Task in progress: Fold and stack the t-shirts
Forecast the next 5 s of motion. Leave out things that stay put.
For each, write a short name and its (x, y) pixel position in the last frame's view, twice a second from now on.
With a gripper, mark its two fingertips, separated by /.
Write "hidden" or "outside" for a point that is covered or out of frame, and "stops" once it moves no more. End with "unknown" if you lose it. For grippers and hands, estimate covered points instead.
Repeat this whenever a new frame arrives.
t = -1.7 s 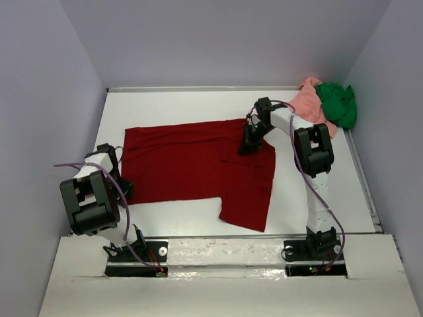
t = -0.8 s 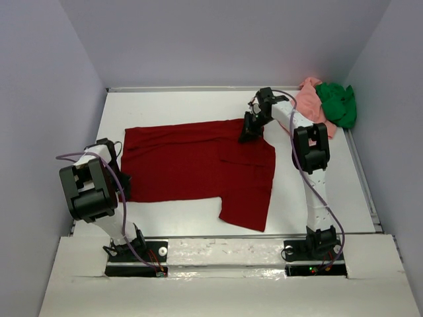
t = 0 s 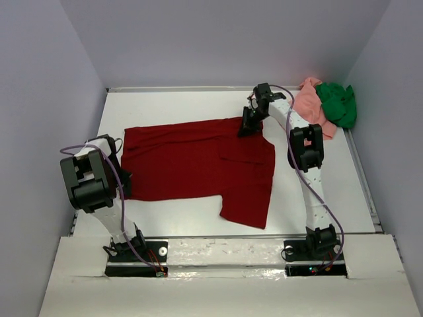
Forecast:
red t-shirt: (204, 167) (205, 157) (205, 152) stops
robot's left gripper: (129, 195)/(129, 195) (131, 188)/(131, 188) (133, 177)/(133, 177) (137, 168)/(137, 168) (131, 177)/(139, 168) (127, 184)/(135, 174) (117, 197)/(124, 186) (118, 195)/(124, 184) (119, 189)/(124, 180) (118, 184)/(123, 176) (120, 188)/(127, 174)
robot's right gripper: (240, 136)/(242, 136) (242, 126)/(243, 126) (241, 121)/(243, 122) (241, 117)/(244, 118) (242, 115)/(251, 117) (248, 138)/(258, 141) (252, 149)/(262, 153) (253, 152)/(263, 156) (257, 171)/(267, 175) (262, 189)/(273, 194) (264, 198)/(275, 203)

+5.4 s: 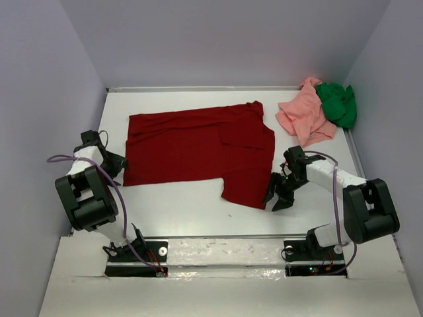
robot's left gripper: (119, 184)/(127, 170) (120, 185)/(127, 171) (121, 184)/(128, 171) (122, 183)/(127, 172) (123, 189)/(129, 177) (123, 194)/(128, 183) (123, 191)/(128, 181) (126, 184)/(126, 184) (127, 182)/(127, 182) (129, 183)/(129, 183) (121, 164)/(121, 164)
robot's right gripper: (262, 204)/(272, 210) (259, 202)/(266, 207) (259, 205)/(259, 205) (260, 203)/(260, 203) (260, 203)/(260, 203) (260, 202)/(260, 202) (260, 202)/(260, 202) (261, 203)/(261, 203) (260, 199)/(260, 199) (262, 186)/(262, 186) (260, 168)/(260, 168)

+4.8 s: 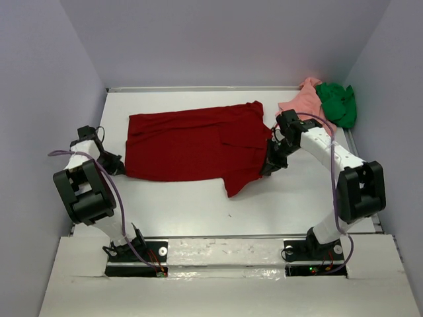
red t-shirt: (203, 147) (202, 143) (200, 137) (199, 134) (198, 132) stops
robot's left gripper: (124, 172)/(124, 172) (122, 164)/(122, 164) (119, 155)/(119, 155) (118, 151)/(118, 151) (121, 140)/(121, 140) (122, 136)/(122, 136) (123, 134)/(123, 134) (125, 131)/(125, 131) (122, 135)/(128, 125) (115, 126)/(122, 115) (123, 145)/(130, 135)
robot's right gripper: (261, 174)/(261, 174) (260, 157)/(260, 157) (261, 138)/(261, 138) (264, 125)/(264, 125) (262, 119)/(262, 119) (263, 113)/(263, 113) (263, 111)/(263, 111) (262, 110)/(262, 110) (260, 102)/(267, 108) (260, 118)/(269, 124) (261, 127)/(269, 132)

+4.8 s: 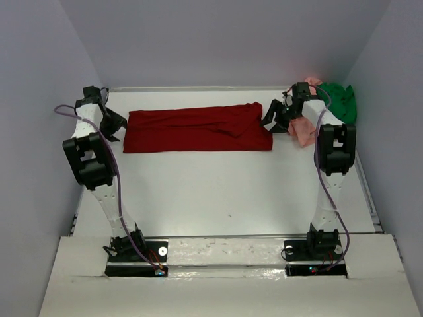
red t-shirt: (198, 129) (198, 129) (198, 129) (198, 130) (203, 138) (210, 155) (213, 168) stops
robot's left gripper: (119, 139)/(127, 129) (124, 145)/(131, 136) (126, 145)/(133, 136) (131, 142)/(132, 141) (137, 152)/(138, 151) (143, 178)/(144, 178) (137, 186)/(138, 186) (127, 188)/(139, 179) (124, 185)/(137, 176) (117, 163)/(129, 153) (182, 155)/(182, 155)
robot's right gripper: (261, 126)/(269, 132) (260, 127)/(269, 133) (259, 133)/(263, 136) (259, 139)/(259, 139) (263, 148)/(263, 148) (275, 170)/(275, 170) (283, 182)/(283, 182) (282, 181)/(287, 183) (284, 169)/(290, 171) (274, 165)/(276, 166) (263, 177)/(263, 177)

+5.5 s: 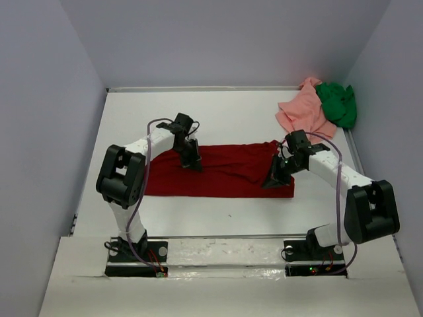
robot's right gripper: (262, 187)/(262, 187) (259, 185)/(259, 185) (255, 183)/(255, 183) (246, 158)/(246, 158) (238, 135)/(238, 135) (240, 138)/(248, 141) (244, 149)/(252, 152) (246, 156)/(252, 159) (243, 158)/(250, 161) (240, 151)/(244, 153) (241, 150)/(241, 150)

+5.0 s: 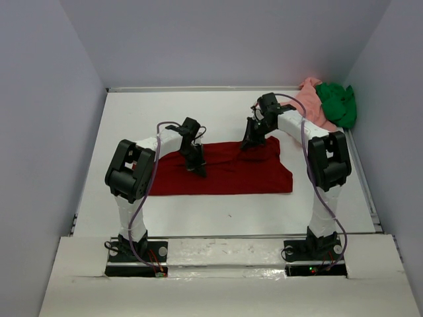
red t-shirt: (212, 168) (212, 168) (212, 168) (212, 168) (212, 168) (212, 168) (209, 168) (202, 165) (195, 165) (201, 164) (204, 162)
robot's left gripper: (207, 176)/(207, 176) (207, 176)/(207, 176) (207, 176)/(207, 176) (207, 175)/(207, 175) (167, 139)/(175, 135) (166, 150)/(174, 146) (160, 153)/(163, 152) (153, 168)/(154, 168) (165, 183)/(166, 183) (185, 185)/(185, 185) (206, 188)/(207, 188)
robot's right gripper: (240, 149)/(240, 149) (233, 147)/(233, 147) (229, 144)/(230, 145) (230, 138)/(235, 140) (248, 163)/(248, 163) (251, 179)/(251, 179) (250, 182)/(250, 182) (241, 155)/(241, 155) (230, 139)/(230, 139) (219, 127)/(219, 127) (218, 122)/(218, 122)

